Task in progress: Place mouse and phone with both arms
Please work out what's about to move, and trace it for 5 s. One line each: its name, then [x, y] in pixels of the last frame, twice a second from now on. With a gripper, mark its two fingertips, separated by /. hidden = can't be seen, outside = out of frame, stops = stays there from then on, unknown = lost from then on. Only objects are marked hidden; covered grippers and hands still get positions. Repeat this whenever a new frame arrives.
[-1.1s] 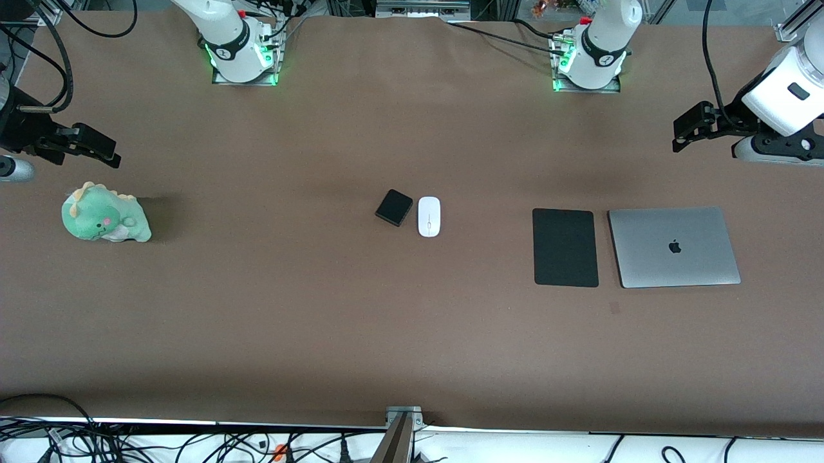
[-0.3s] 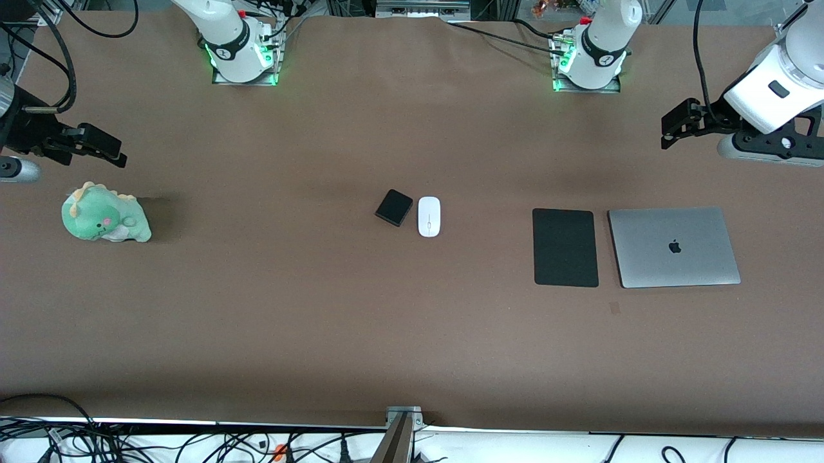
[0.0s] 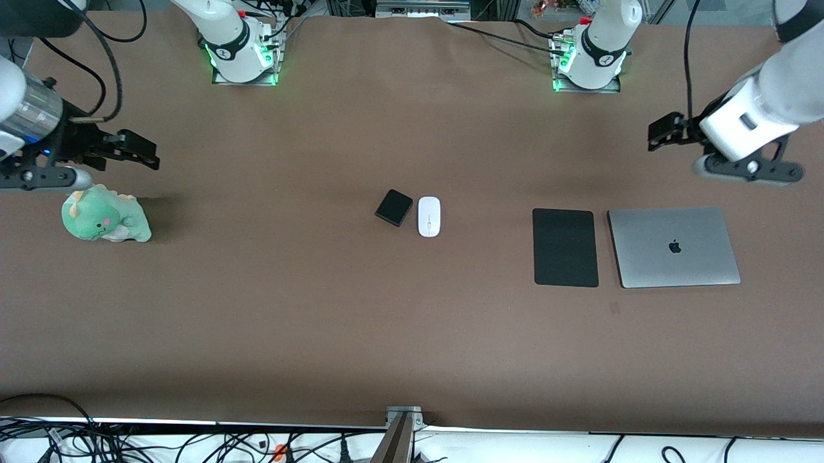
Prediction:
white computer mouse: [429, 216] [429, 216] [429, 216] hidden hidden hidden hidden hidden [584, 248] [575, 251] [570, 252]
robot's left gripper: [652, 146]/[703, 152] [537, 191]/[579, 196] [433, 199]/[469, 204] [409, 214]/[441, 216] [411, 217]/[443, 219] [420, 221]/[441, 223] [456, 225]/[478, 226] [545, 246]/[568, 250] [568, 255]/[590, 259] [560, 254]/[581, 259] [566, 251]/[601, 258]
robot's right gripper: [105, 166]/[154, 166] [134, 183]/[178, 181] [164, 195]/[206, 195] [219, 214]/[259, 217] [231, 217]/[270, 222] [274, 216]/[309, 229] [291, 217]/[324, 233] [305, 213]/[337, 232] [346, 201]/[377, 220] [370, 196]/[400, 212] [379, 198]/[407, 212]

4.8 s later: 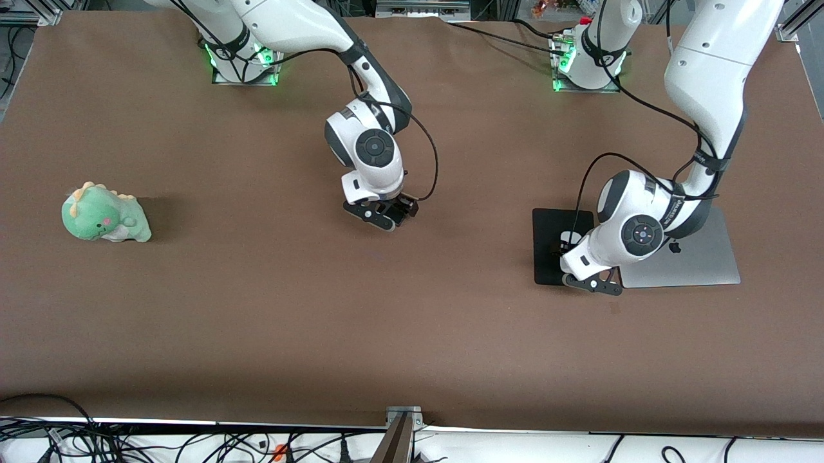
small black folded phone: [394, 207] [394, 207] [394, 207] [346, 229] [295, 251] [239, 262] [201, 252] [182, 242] [184, 236] stops
robot's left gripper: [559, 253]/[592, 260] [596, 238]/[638, 244] [647, 213]/[700, 217] [685, 173]/[742, 174] [693, 166]/[748, 165] [691, 163]/[746, 162] [686, 162]/[739, 162] stops
robot's right gripper: [376, 198]/[405, 212] [380, 201]/[409, 214] [381, 203]/[407, 215] [371, 210]/[396, 219] [301, 250]/[331, 253] [217, 264]/[246, 263] [175, 248]/[203, 249] [170, 243]/[197, 245] [168, 237]/[197, 237] [150, 235]/[184, 235] [102, 211]/[143, 209]

